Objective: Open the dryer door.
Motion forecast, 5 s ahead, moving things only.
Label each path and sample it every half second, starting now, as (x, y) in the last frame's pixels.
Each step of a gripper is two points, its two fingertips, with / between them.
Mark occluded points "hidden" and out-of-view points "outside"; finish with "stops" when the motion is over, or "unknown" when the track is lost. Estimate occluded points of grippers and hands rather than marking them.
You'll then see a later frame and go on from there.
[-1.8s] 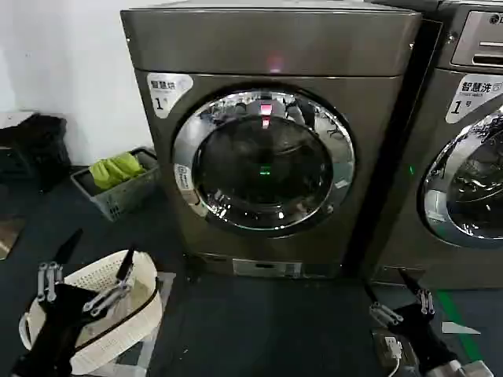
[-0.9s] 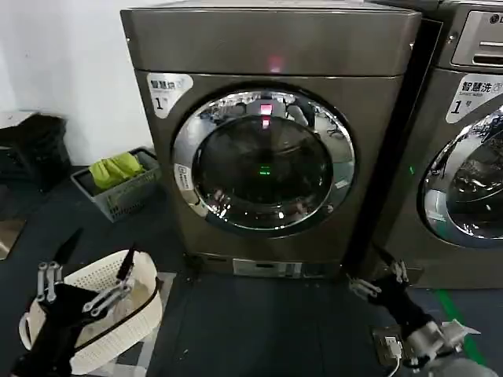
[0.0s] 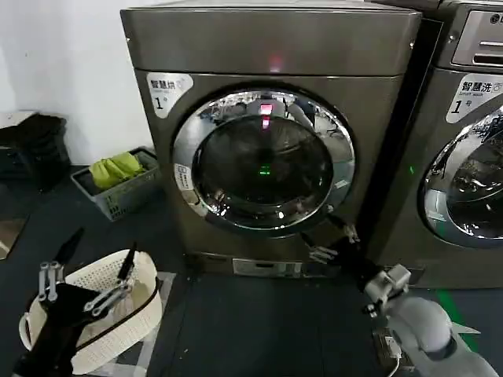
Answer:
robot's right gripper: (286, 217)/(309, 200) (271, 207)/(292, 190) (254, 197)/(275, 179) (234, 193)/(254, 175) (221, 191)/(240, 173) (212, 188)/(231, 170) (201, 187)/(221, 170) (192, 186)/(212, 169) (183, 184)/(204, 167) (177, 180)/(198, 164) (172, 180)/(193, 164)

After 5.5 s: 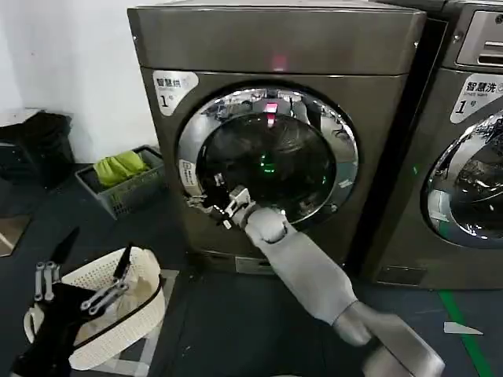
round chrome dryer door: (267, 160) (265, 161) (262, 162) (259, 167) (259, 174) (259, 184) (262, 193) (266, 201) (271, 209) (278, 215) (285, 221)
robot's left gripper: (69, 235)/(120, 245) (69, 236)/(120, 246) (68, 236)/(119, 246) (64, 236)/(115, 246) (59, 227)/(108, 237) (58, 214)/(103, 224) (73, 206)/(113, 219) (95, 200)/(132, 216) (135, 196)/(168, 217) (163, 200)/(193, 224) (193, 200)/(220, 227)
robot's right gripper: (170, 184)/(190, 166) (164, 189)/(182, 170) (156, 195)/(172, 173) (149, 208)/(165, 184) (152, 225)/(165, 197) (160, 243)/(170, 212) (171, 265)/(175, 228) (197, 287)/(196, 246) (234, 275)/(234, 234) (285, 279)/(288, 237) (338, 275)/(351, 235)

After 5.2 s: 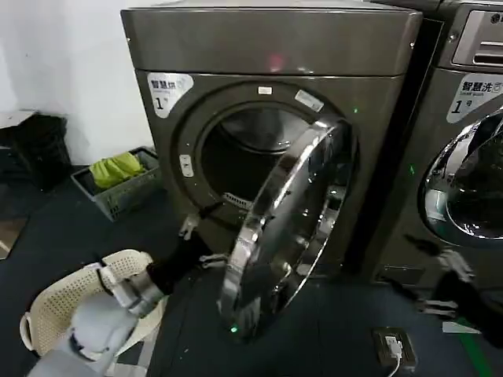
round chrome dryer door: (288, 223) (310, 231) (333, 237) (362, 243) (409, 244) (433, 240) (444, 236) stops
robot's left gripper: (208, 203)/(233, 231) (241, 205)/(264, 234) (270, 206)/(293, 237) (298, 211)/(318, 243) (334, 214)/(354, 247) (361, 207)/(383, 239) (367, 195)/(390, 224) (362, 203)/(386, 231) (295, 223)/(321, 249) (188, 239)/(216, 253) (68, 254)/(103, 251)
robot's right gripper: (371, 265)/(391, 230) (501, 261)/outside outside outside outside outside outside outside outside outside outside

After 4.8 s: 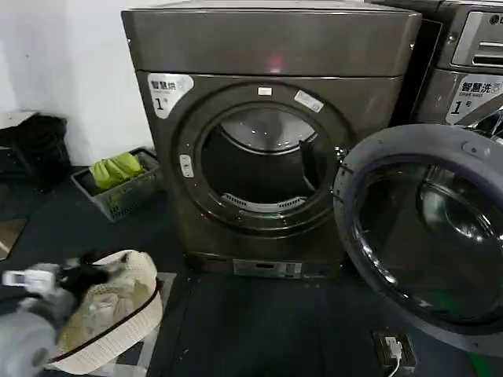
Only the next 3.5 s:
robot's left gripper: (115, 248)/(147, 253) (14, 279)/(51, 265) outside/(13, 313) (23, 329)/(55, 303) (21, 318)/(53, 293) (53, 312)/(83, 290) (64, 305)/(93, 285) (63, 306)/(92, 286)

